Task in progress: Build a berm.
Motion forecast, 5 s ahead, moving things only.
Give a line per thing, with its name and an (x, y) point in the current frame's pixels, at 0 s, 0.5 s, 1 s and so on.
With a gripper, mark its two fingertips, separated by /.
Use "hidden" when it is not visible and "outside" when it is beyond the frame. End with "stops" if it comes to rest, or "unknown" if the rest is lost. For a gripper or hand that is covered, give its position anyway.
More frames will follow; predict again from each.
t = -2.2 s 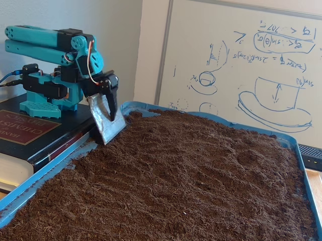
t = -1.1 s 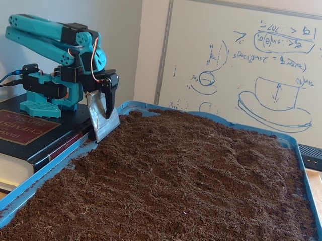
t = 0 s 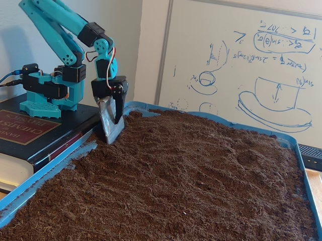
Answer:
silver scraper blade: (111, 119) (132, 116) (154, 114) (140, 94) (129, 92) (121, 106) (126, 114) (134, 122) (148, 123) (169, 109) (156, 99)
black robot gripper: (116, 124)/(112, 124) (137, 121)/(133, 121) (158, 118)/(154, 118) (144, 99)/(140, 98) (132, 96)/(128, 96) (124, 109)/(120, 109) (129, 117)/(125, 117) (138, 125)/(133, 124) (153, 126)/(148, 126) (173, 114)/(169, 114) (161, 100)/(157, 101)

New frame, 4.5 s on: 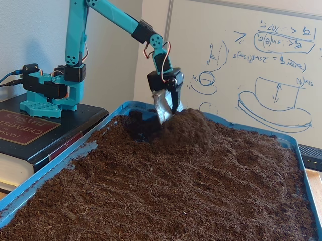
silver scraper blade: (169, 109) (156, 99) (119, 104) (95, 117) (100, 123) (104, 129) (112, 136) (123, 140) (135, 142) (151, 140) (153, 138)
black robot gripper: (173, 114)/(169, 114) (161, 100)/(157, 101) (124, 108)/(120, 107) (99, 122)/(95, 121) (103, 129)/(100, 127) (108, 136)/(104, 134) (116, 142)/(112, 141) (128, 146)/(123, 145) (141, 148)/(135, 147) (159, 146)/(152, 146) (163, 144)/(155, 143)

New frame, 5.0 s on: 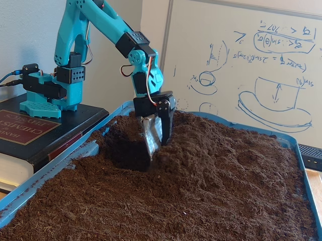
silver scraper blade: (153, 140) (152, 113) (128, 97) (107, 97) (92, 117) (95, 139) (94, 148) (90, 134) (84, 143) (86, 159) (93, 167)
black robot gripper: (163, 146)/(155, 145) (159, 119)/(153, 118) (132, 103)/(128, 102) (111, 104)/(107, 102) (96, 124)/(93, 121) (99, 145)/(95, 142) (97, 153)/(93, 151) (94, 140)/(90, 138) (87, 147)/(84, 145) (90, 164)/(86, 162) (99, 171)/(94, 169)

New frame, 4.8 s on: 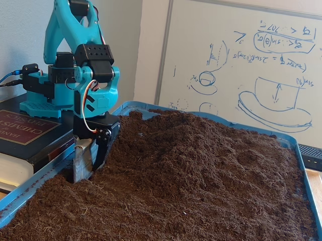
silver scraper blade: (88, 167) (104, 166) (133, 159) (154, 153) (168, 139) (183, 113) (158, 117) (140, 127) (149, 144) (154, 146) (155, 147)
black robot gripper: (93, 172)/(88, 170) (111, 170)/(105, 169) (141, 165)/(134, 164) (163, 160)/(156, 159) (176, 145)/(170, 145) (190, 117)/(184, 118) (163, 122)/(158, 122) (144, 132)/(139, 131) (155, 148)/(149, 147) (161, 150)/(154, 150) (164, 150)/(156, 150)

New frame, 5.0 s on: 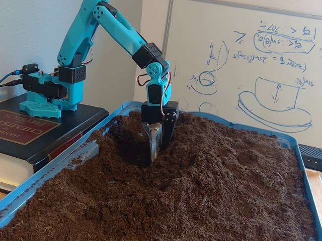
silver scraper blade: (155, 147) (182, 123) (153, 111) (145, 111) (141, 113) (151, 126) (154, 127) (157, 128) (195, 94) (207, 80) (235, 96)
black robot gripper: (164, 150)/(156, 150) (189, 129)/(184, 129) (159, 116)/(154, 116) (151, 115)/(146, 116) (146, 116)/(141, 117) (157, 129)/(152, 130) (161, 130)/(155, 131) (165, 131)/(158, 132) (202, 94)/(198, 97) (215, 79)/(211, 82) (243, 95)/(239, 98)

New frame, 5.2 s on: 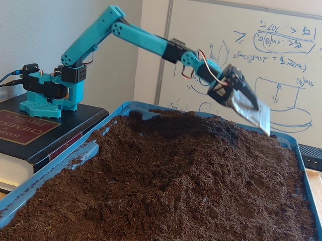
silver scraper blade: (250, 111) (229, 135) (227, 135) (234, 127) (244, 127) (235, 136) (225, 124) (229, 105) (249, 97) (236, 158) (240, 168)
black robot gripper: (258, 110)/(254, 113) (235, 138)/(230, 139) (234, 138)/(229, 139) (239, 129)/(235, 131) (249, 128)/(245, 131) (240, 138)/(236, 139) (231, 127)/(226, 128) (235, 108)/(230, 109) (258, 99)/(253, 101) (246, 162)/(240, 163) (248, 170)/(242, 172)

